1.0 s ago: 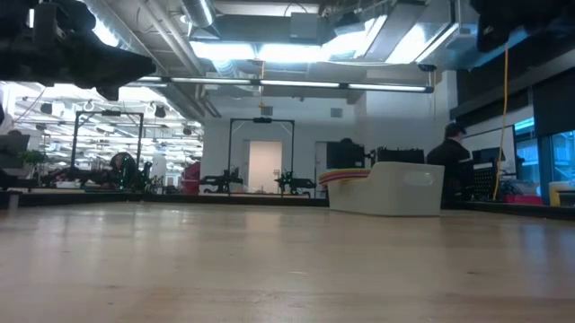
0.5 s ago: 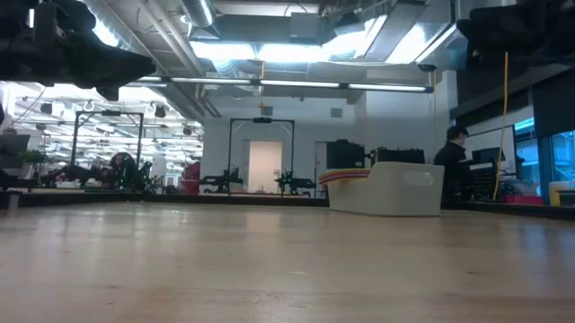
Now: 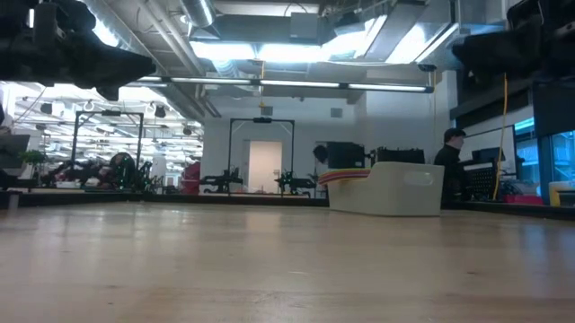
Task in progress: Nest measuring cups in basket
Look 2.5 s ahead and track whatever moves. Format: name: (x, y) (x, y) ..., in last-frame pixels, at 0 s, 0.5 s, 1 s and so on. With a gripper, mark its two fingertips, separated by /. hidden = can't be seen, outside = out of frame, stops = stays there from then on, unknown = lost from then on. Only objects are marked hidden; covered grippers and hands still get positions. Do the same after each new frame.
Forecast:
robot's left gripper: (155, 65)/(152, 61) (155, 65)/(152, 61) (155, 65)/(152, 61) (156, 79)/(154, 76) stops
robot's right gripper: (464, 42)/(452, 50) (459, 67)/(447, 74) (436, 114)/(434, 117) stops

